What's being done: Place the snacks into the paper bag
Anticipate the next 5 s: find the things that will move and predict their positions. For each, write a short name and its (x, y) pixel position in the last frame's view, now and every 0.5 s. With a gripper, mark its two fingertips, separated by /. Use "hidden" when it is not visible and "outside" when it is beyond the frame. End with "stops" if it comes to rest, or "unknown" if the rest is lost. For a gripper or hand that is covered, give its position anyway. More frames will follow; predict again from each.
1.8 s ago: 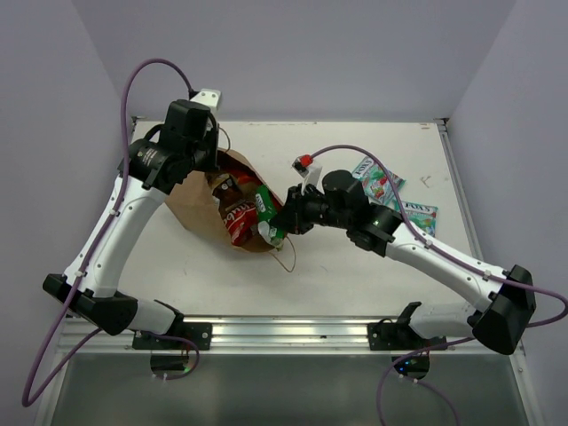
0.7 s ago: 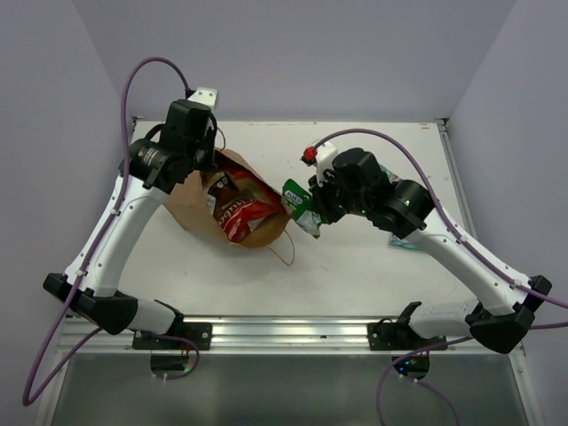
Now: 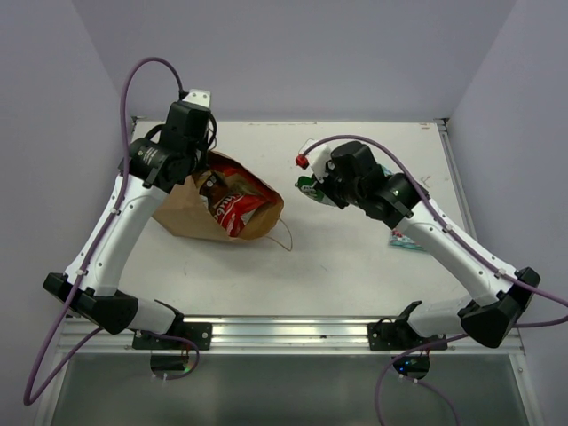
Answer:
green and yellow candy packet: (318, 191) (317, 214) (320, 222) (320, 222) (320, 222) (320, 222) (325, 220) (330, 197) (267, 178) (241, 197) (230, 194)
robot's left gripper: (193, 156)/(193, 156) (191, 156)/(191, 156) (191, 155)/(191, 155) (192, 155)/(192, 155) (193, 156)/(193, 156) (193, 156)/(193, 156) (192, 157)/(192, 157) (196, 158)/(196, 158) (204, 161)/(204, 161) stops
robot's right gripper: (330, 187)/(330, 187) (328, 208)/(328, 207) (321, 241)/(343, 220) (318, 239)/(342, 254) (318, 228)/(333, 252) (315, 220)/(324, 242) (324, 224)/(325, 224) (330, 198)/(330, 198) (270, 185)/(270, 185) (246, 208)/(246, 208) (230, 197)/(231, 196)

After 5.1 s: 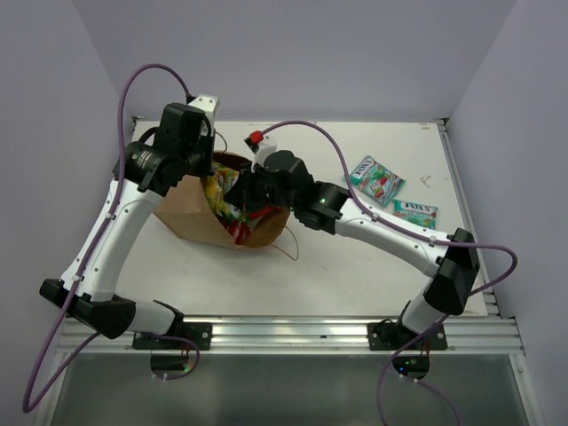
green and yellow candy packet: (226, 193) (220, 191) (216, 188) (213, 187) (212, 185) hidden (209, 182) stops
teal Fox's candy packet: (414, 221) (414, 221) (414, 222) (414, 225) (414, 225) (414, 225) (414, 225) (414, 225) (414, 225) (398, 225) (362, 225)
robot's right gripper: (226, 197)/(226, 197) (215, 190)/(215, 190) (213, 178)/(214, 178) (204, 172)/(213, 176) (213, 173)/(214, 174) (204, 175)/(213, 178) (239, 162)/(263, 163) (347, 188)/(378, 197) (397, 205)/(418, 223) (385, 215)/(407, 225) (328, 236)/(350, 228)

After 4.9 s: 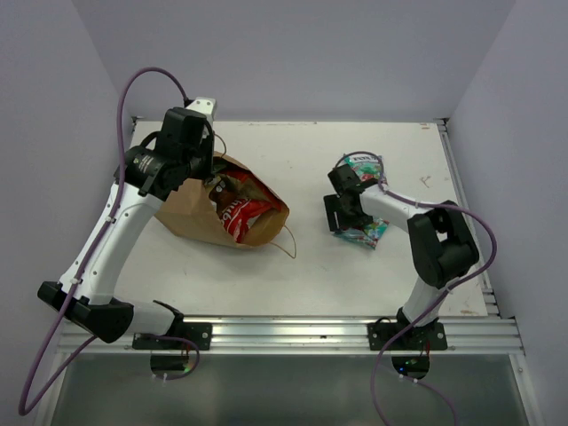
teal Fox's candy packet: (364, 224) (358, 229) (356, 230) (359, 225) (361, 223) (356, 222) (355, 218) (355, 214) (352, 205) (321, 191) (271, 203)
robot's right gripper: (336, 230)/(359, 226) (333, 239)/(357, 232) (336, 234)/(357, 245) (363, 228)/(376, 247) (379, 202)/(394, 226) (369, 227)/(386, 251) (359, 223)/(375, 244) (364, 228)/(366, 230) (367, 213)/(369, 215) (340, 191)/(342, 192) (283, 196)/(286, 196)

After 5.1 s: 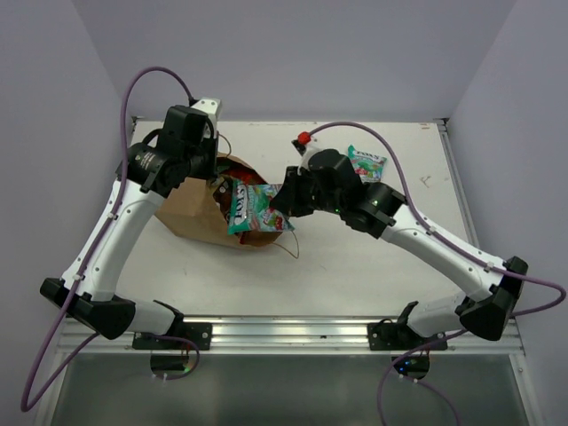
teal Fox's candy packet: (259, 208) (252, 201) (246, 193) (242, 186) (240, 182) (234, 186) hidden hidden hidden (231, 187) (231, 187)
red chip bag: (247, 207) (247, 207) (249, 207) (250, 206) (251, 204) (250, 202) (249, 204) (247, 206) (248, 209) (257, 210) (260, 207)
brown snack packet: (224, 194) (224, 194) (224, 194) hidden hidden hidden hidden hidden hidden hidden (241, 199)
robot's left gripper: (213, 166)/(213, 166) (214, 167)/(214, 167) (214, 168)/(214, 168) (214, 168)/(214, 168) (214, 168)/(215, 168) (219, 165)/(219, 165) (223, 168)/(223, 168) stops
robot's right gripper: (273, 202)/(276, 202) (260, 184)/(263, 184) (253, 177)/(255, 177) (250, 170)/(252, 169) (251, 169)/(254, 169) (229, 176)/(230, 177) (216, 184)/(218, 184) (221, 190)/(223, 190) (208, 182)/(213, 183) (240, 190)/(263, 190) (295, 222)/(318, 227)

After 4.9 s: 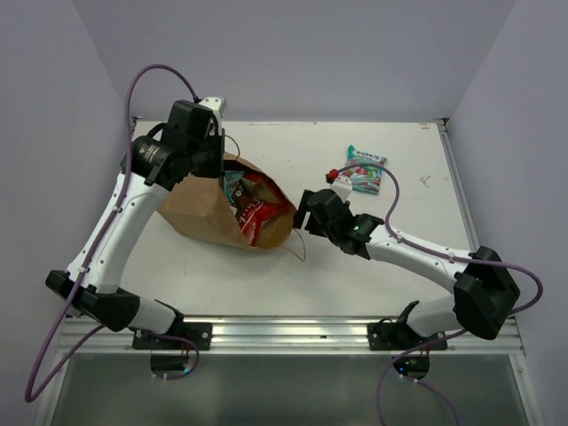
brown paper bag: (225, 206) (225, 205) (250, 187) (274, 202) (269, 198) (266, 199) (262, 200) (258, 200) (257, 200) (252, 201) (248, 201)
teal Fox's candy packet: (231, 187) (233, 186) (225, 180) (245, 192) (245, 185) (239, 189) (234, 193) (228, 197) (229, 194) (223, 195) (219, 195)
red chip bag: (260, 208) (261, 207) (268, 181) (285, 185) (290, 186) (285, 185) (281, 185) (277, 184) (276, 184) (270, 182) (267, 181)
brown snack packet: (240, 199) (242, 198) (244, 192) (269, 195) (267, 196) (263, 194) (258, 192) (255, 190) (255, 190) (248, 189) (246, 187)
robot's left gripper: (225, 168)/(225, 168) (226, 167)/(226, 167) (220, 162)/(220, 162) (232, 170)/(232, 170) (237, 161)/(237, 161) (237, 162)/(238, 162) (232, 166)/(232, 166) (225, 160)/(225, 160) (225, 163)/(225, 163) (220, 165)/(221, 165) (197, 160)/(224, 159)
robot's right gripper: (294, 217)/(318, 223) (288, 228)/(290, 229) (291, 173)/(291, 173) (308, 183)/(308, 183) (314, 189)/(315, 189) (313, 179)/(313, 179) (310, 182)/(310, 182) (309, 181)/(309, 181) (304, 182)/(306, 182) (285, 156)/(316, 152) (348, 137)/(381, 145)

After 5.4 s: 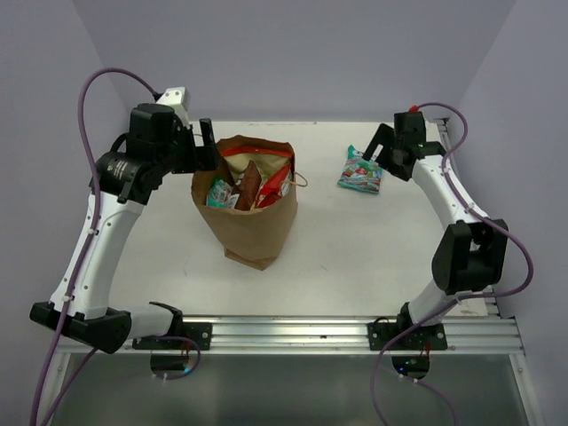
teal Fox's candy packet: (362, 170) (362, 170) (348, 169) (342, 191) (342, 197) (346, 195) (350, 192) (344, 155) (316, 113) (254, 106) (217, 144)
robot's left gripper: (185, 158)/(219, 155) (181, 163)/(216, 161) (182, 161)/(215, 160) (183, 160)/(216, 159) (180, 160)/(213, 160) (179, 161)/(212, 161) (179, 162)/(212, 161) (179, 163)/(212, 163) (179, 165)/(212, 165) (181, 172)/(206, 172) (190, 180)/(203, 180)
robot's right gripper: (366, 158)/(391, 172) (360, 174)/(383, 185) (339, 178)/(364, 181) (332, 227)/(358, 228) (329, 209)/(355, 199) (328, 205)/(347, 191) (343, 197)/(343, 197) (341, 168)/(342, 167) (335, 100)/(336, 100) (260, 99)/(260, 99) (223, 149)/(224, 149)

